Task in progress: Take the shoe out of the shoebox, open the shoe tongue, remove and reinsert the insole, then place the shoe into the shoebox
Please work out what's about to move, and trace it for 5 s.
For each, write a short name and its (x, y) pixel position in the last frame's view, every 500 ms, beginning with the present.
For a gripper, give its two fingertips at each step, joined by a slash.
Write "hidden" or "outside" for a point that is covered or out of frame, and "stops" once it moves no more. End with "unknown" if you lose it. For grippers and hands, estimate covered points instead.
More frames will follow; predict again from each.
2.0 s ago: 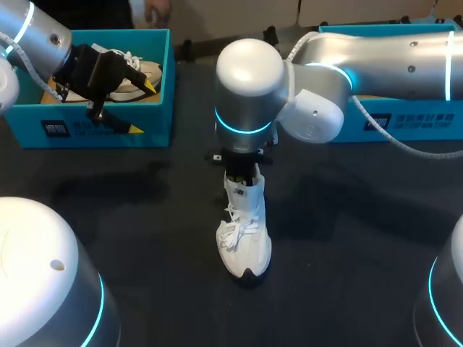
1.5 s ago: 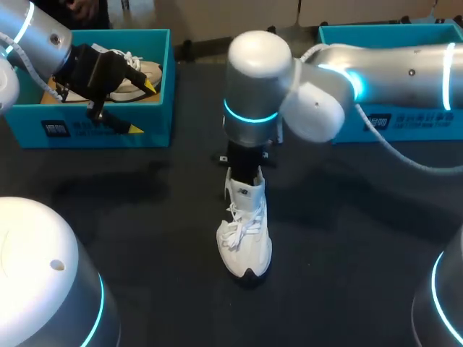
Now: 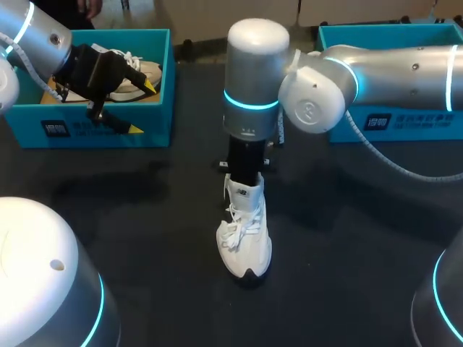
robot's right gripper: (240, 201)/(240, 201) (241, 198)/(241, 198) (242, 197)/(248, 198) (225, 193)/(258, 197) (221, 193)/(260, 197) (222, 184)/(262, 188) (215, 186)/(258, 191) (225, 208)/(241, 211) (238, 201)/(252, 203) (237, 191)/(251, 193) (239, 186)/(251, 187)

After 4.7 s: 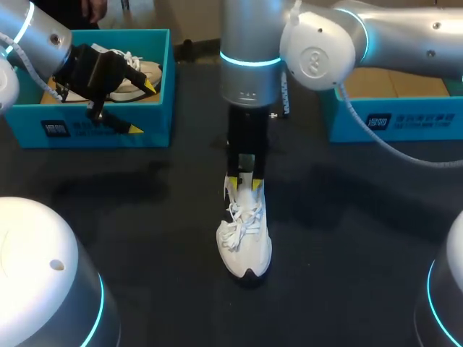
white sneaker: (245, 215) (245, 215) (245, 215) (245, 215) (245, 215) (245, 215) (245, 215) (245, 215) (245, 215) (248, 208) (262, 186)
robot's right gripper: (238, 188)/(251, 189) (239, 183)/(252, 184) (242, 188)/(255, 189) (244, 169)/(260, 166) (231, 174)/(266, 157) (234, 178)/(256, 151) (247, 164)/(252, 133) (244, 168)/(248, 138) (248, 174)/(251, 151) (248, 165)/(248, 160) (259, 136)/(260, 132)

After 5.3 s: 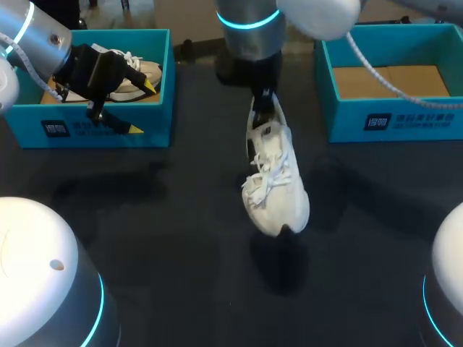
white sneaker: (274, 167) (292, 156) (310, 145) (332, 133) (369, 118) (407, 102) (437, 88) (441, 85) (452, 78) (445, 73) (427, 68)
robot's right gripper: (270, 111)/(271, 106) (271, 98)/(272, 93) (280, 96)/(281, 91) (326, 74)/(326, 69) (373, 58)/(373, 53) (402, 51)/(403, 47) (424, 45)/(424, 40) (424, 45)/(424, 40) (444, 39)/(445, 35) outside outside

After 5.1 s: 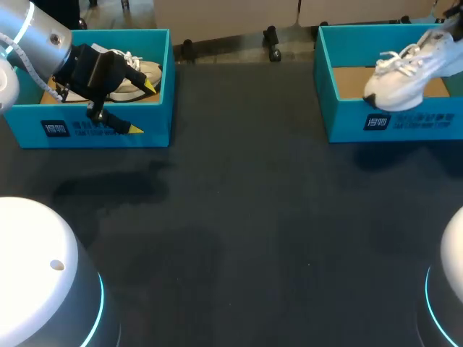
white sneaker: (423, 67) (415, 48) (413, 42) (412, 53) (410, 67) (406, 81) (404, 88) (402, 92) (401, 96) stops
robot's right gripper: outside outside outside outside outside outside (459, 94)/outside (455, 102)/(460, 102) (450, 101)/outside (442, 82)/outside (419, 76)/(455, 76)

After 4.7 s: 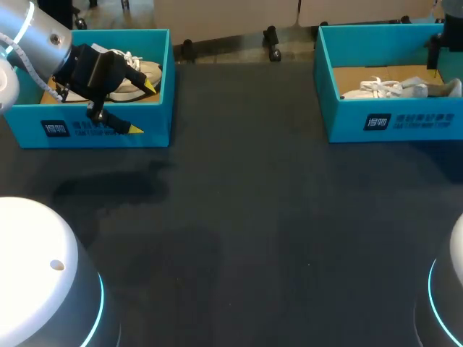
robot's left gripper: (152, 95)/(141, 130) (152, 95)/(141, 130) (153, 96)/(140, 131) (146, 71)/(123, 103) (129, 53)/(98, 72) (124, 48)/(92, 63) (116, 47)/(83, 59) (91, 39)/(56, 46) (65, 36)/(31, 38) (63, 47)/(31, 46) (68, 61)/(37, 60)
robot's right gripper: (435, 76)/outside (412, 79)/(450, 81) (396, 97)/(436, 100) stops

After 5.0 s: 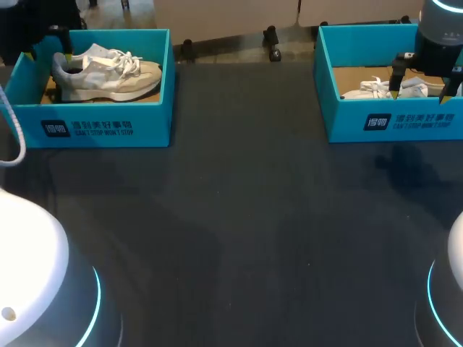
beige and white sneaker: (106, 75) (106, 75) (106, 75) (106, 75) (102, 68) (90, 43) (80, 27) (73, 14) (74, 18) (80, 38) (86, 61)
robot's left gripper: (68, 61)/(37, 60) (70, 65)/(47, 65) (63, 69)/(48, 69) (65, 75)/(50, 74) (58, 75)/(54, 74) (43, 49)/(38, 49) (25, 20)/(19, 20) (23, 17)/(17, 17) (25, 27)/(19, 26) (24, 49)/(19, 48) (24, 68)/(18, 67)

